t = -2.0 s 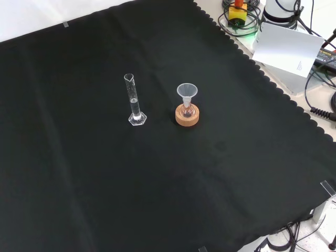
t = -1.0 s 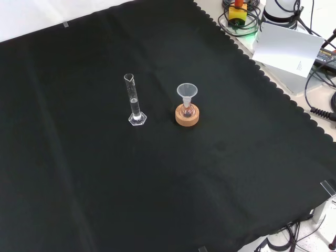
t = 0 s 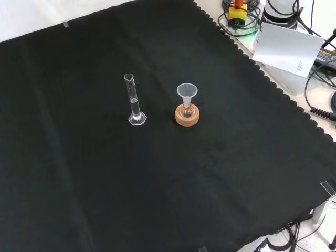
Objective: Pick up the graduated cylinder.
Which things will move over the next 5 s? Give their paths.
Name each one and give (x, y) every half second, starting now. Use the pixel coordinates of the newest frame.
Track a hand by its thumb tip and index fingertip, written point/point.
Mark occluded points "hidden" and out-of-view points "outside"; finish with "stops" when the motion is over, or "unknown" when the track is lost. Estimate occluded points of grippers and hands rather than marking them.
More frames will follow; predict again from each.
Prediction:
robot hand: outside (144, 20)/(106, 14) (144, 33)/(104, 26) (143, 44)/(102, 38) (146, 65)/(107, 64) (145, 72)/(107, 72) (146, 83)/(109, 83) (150, 88)/(113, 89) (153, 92)/(117, 94) (151, 96)/(117, 98) (149, 97)/(118, 99)

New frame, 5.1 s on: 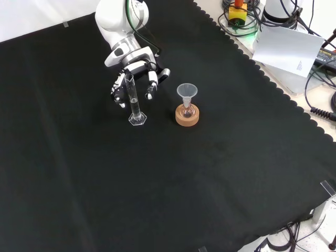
glass graduated cylinder: (134, 101) (134, 101) (134, 101) (134, 101) (134, 101) (133, 100) (132, 98) (131, 95) (131, 89) (132, 82) (135, 71)
robot hand: (149, 98)/(118, 99) (148, 99)/(121, 100) (148, 100)/(122, 101) (147, 101)/(122, 102) (147, 102)/(121, 103) (143, 102)/(124, 103) (140, 100)/(126, 102) (140, 98)/(127, 97) (140, 93)/(127, 90) (141, 87)/(128, 85) (144, 76)/(131, 74)

